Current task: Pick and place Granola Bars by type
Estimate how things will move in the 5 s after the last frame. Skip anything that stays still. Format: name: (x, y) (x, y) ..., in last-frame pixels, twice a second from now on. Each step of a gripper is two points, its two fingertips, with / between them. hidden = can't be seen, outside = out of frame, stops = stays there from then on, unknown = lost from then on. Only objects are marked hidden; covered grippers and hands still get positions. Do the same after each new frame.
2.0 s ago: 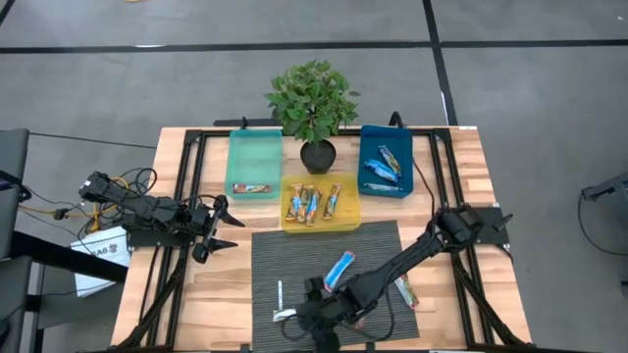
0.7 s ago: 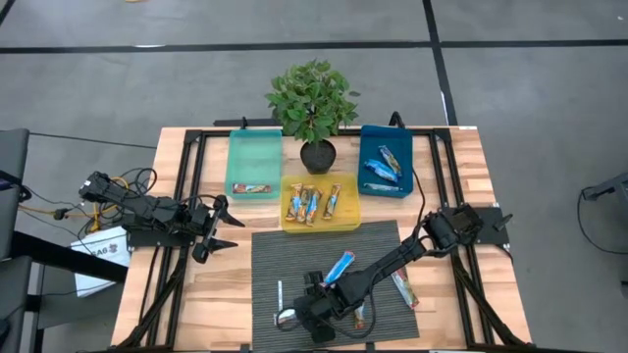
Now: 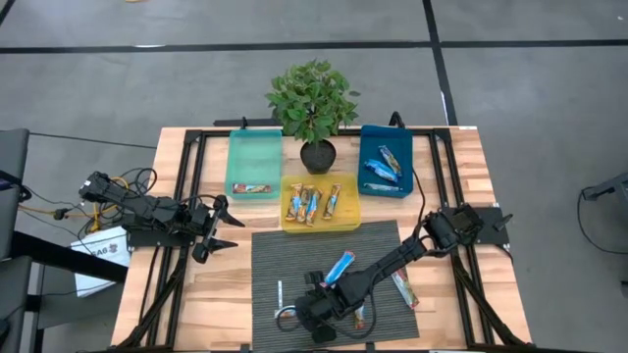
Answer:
yellow granola bar: (293, 312) (286, 313) (280, 303) (279, 281) (286, 262) (306, 237) (331, 216) (357, 203) (381, 190) (395, 189) (389, 202)
robot's right gripper: (307, 310)/(306, 307) (298, 314)/(298, 310) (286, 313)/(287, 309) (287, 286)/(288, 283) (295, 271)/(295, 267) (314, 246)/(315, 242) (341, 226)/(342, 222) (367, 214)/(368, 210) (396, 199)/(397, 196) (408, 201)/(409, 198) (393, 225)/(394, 223)

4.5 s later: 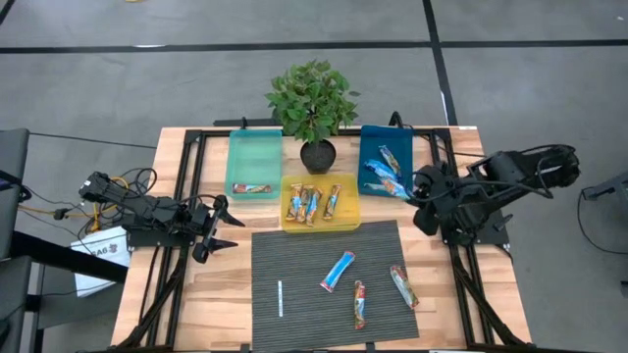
yellow granola bar: (395, 189) (389, 202) (382, 215) (366, 212) (347, 201) (341, 196) (348, 201) (347, 204) (339, 211) stops
robot's right gripper: (408, 201)/(409, 198) (393, 225)/(394, 223) (386, 231)/(387, 229) (370, 223)/(372, 222) (343, 209)/(345, 210) (337, 202)/(339, 203) (348, 204)/(350, 205) (340, 210)/(343, 210) (335, 211)/(343, 211) (337, 216)/(343, 214) (367, 274)/(367, 268)

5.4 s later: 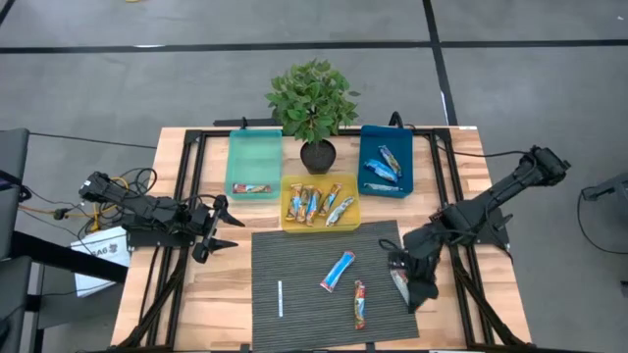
red granola bar: (404, 287) (404, 287) (404, 287) (404, 287) (404, 287) (401, 286) (391, 281) (348, 264) (328, 227) (327, 221) (326, 218)
robot's left gripper: (244, 227)/(238, 244) (244, 227)/(238, 244) (244, 227)/(238, 244) (244, 227)/(238, 244) (244, 227)/(238, 244) (244, 227)/(238, 244) (244, 227)/(238, 244) (244, 227)/(238, 244) (244, 227)/(238, 244) (244, 226)/(237, 243) (241, 208)/(233, 211)
robot's right gripper: (411, 313)/(410, 306) (425, 303)/(429, 295) (414, 291)/(419, 282) (405, 292)/(411, 283) (400, 291)/(405, 282) (401, 287)/(402, 285) (391, 282)/(392, 282) (346, 266)/(346, 266) (325, 229)/(325, 229) (323, 221)/(323, 221) (323, 218)/(323, 218)

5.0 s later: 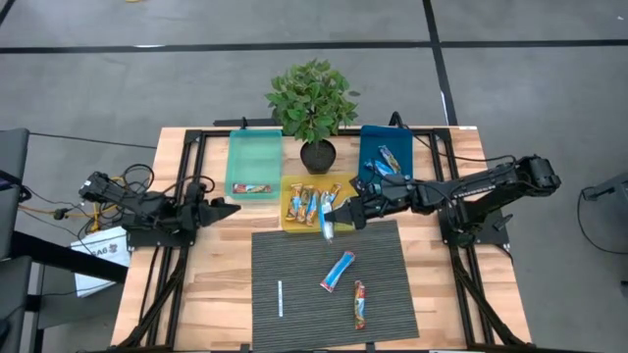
red granola bar: (326, 218) (326, 215) (296, 218) (269, 219) (265, 211) (265, 210) (265, 212) (265, 214) (261, 208) (251, 192) (240, 175)
robot's left gripper: (241, 208)/(233, 211) (236, 199)/(226, 202) (236, 197)/(226, 199) (239, 199)/(230, 200) (246, 192)/(239, 195) (268, 196)/(263, 198) (271, 196)/(269, 198) (271, 197)/(270, 198) (272, 200)/(271, 201) (266, 190)/(266, 191) (237, 159)/(238, 159)
robot's right gripper: (323, 218)/(323, 218) (322, 215)/(322, 215) (298, 217)/(298, 217) (266, 220)/(266, 220) (262, 211)/(262, 211) (262, 212)/(262, 212) (262, 215)/(262, 215) (262, 216)/(262, 216) (264, 220)/(264, 217) (270, 229)/(272, 224) (272, 232)/(274, 228)

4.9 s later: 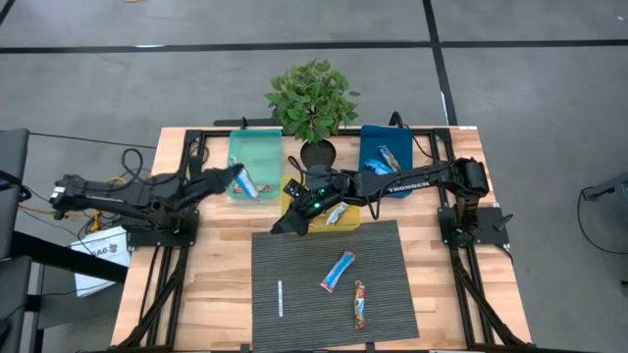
red granola bar: (243, 179) (226, 158) (226, 159) (232, 165) (240, 170) (245, 176) (242, 174) (252, 179) stops
robot's left gripper: (244, 166)/(244, 166) (217, 144)/(218, 143) (216, 150)/(217, 148) (226, 158)/(226, 155) (231, 163)/(232, 160) (239, 170)/(239, 167) (238, 171)/(239, 165) (241, 172)/(242, 164) (242, 173)/(245, 166) (240, 164)/(245, 164) (252, 184)/(255, 190)
robot's right gripper: (272, 232)/(274, 228) (272, 232)/(274, 228) (272, 232)/(274, 228) (272, 232)/(274, 229) (273, 236)/(275, 232) (273, 236)/(275, 232) (273, 237)/(275, 233) (273, 239)/(275, 235) (273, 240)/(275, 236) (285, 253)/(288, 251) (313, 272)/(316, 268)

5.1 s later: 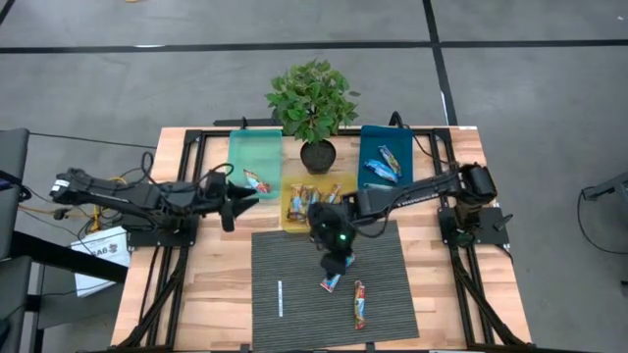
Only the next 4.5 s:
blue and red granola bar: (338, 272) (338, 272) (338, 272) (338, 272) (338, 272) (339, 271) (341, 269) (332, 264) (311, 255) (291, 237)
robot's left gripper: (256, 190)/(258, 198) (263, 202)/(264, 209) (267, 204)/(268, 210) (267, 205)/(268, 209) (266, 205)/(268, 209) (266, 205)/(268, 209) (267, 205)/(268, 210) (267, 205)/(268, 210) (267, 205)/(268, 210) (265, 198)/(267, 202)
robot's right gripper: (328, 280)/(330, 274) (361, 276)/(357, 267) (347, 269)/(341, 260) (348, 273)/(342, 265) (347, 271)/(341, 263) (347, 268)/(341, 260) (345, 267)/(341, 261) (341, 265)/(341, 265) (318, 260)/(318, 260) (296, 241)/(297, 240)

